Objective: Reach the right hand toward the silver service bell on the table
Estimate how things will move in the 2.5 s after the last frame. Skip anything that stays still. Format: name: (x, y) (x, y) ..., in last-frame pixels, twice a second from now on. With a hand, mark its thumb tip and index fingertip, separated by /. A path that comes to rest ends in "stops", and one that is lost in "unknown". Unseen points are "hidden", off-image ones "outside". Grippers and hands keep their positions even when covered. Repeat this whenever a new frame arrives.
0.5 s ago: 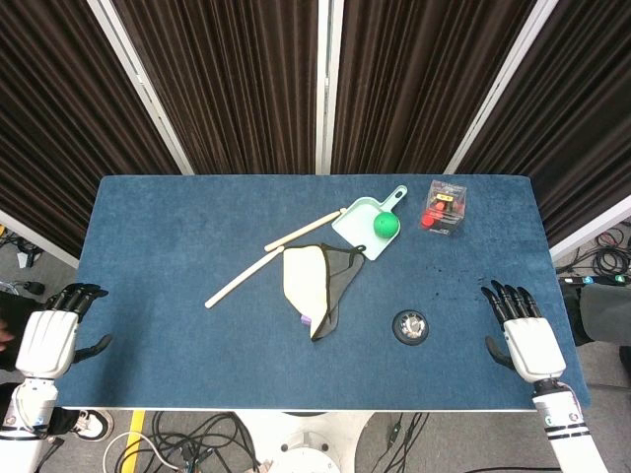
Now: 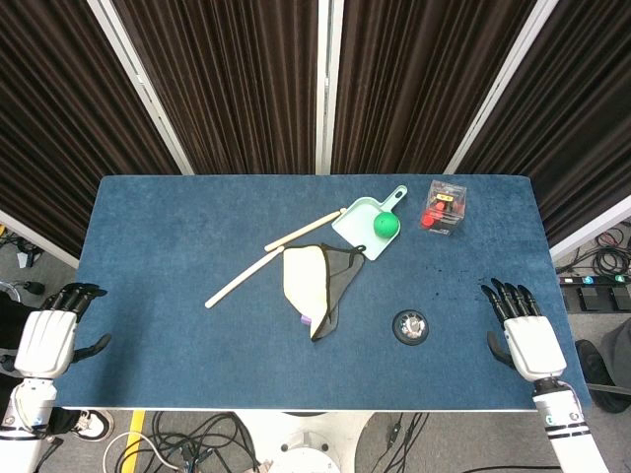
left robot hand: (109, 336)/(106, 293) (109, 339)/(106, 296) (106, 340)/(102, 297) (100, 340)/(96, 297) stops
right robot hand: (489, 333)/(482, 287) (488, 335)/(468, 293) (457, 349)/(433, 313) (445, 357)/(417, 316) (443, 358)/(418, 319) (441, 360)/(418, 322)

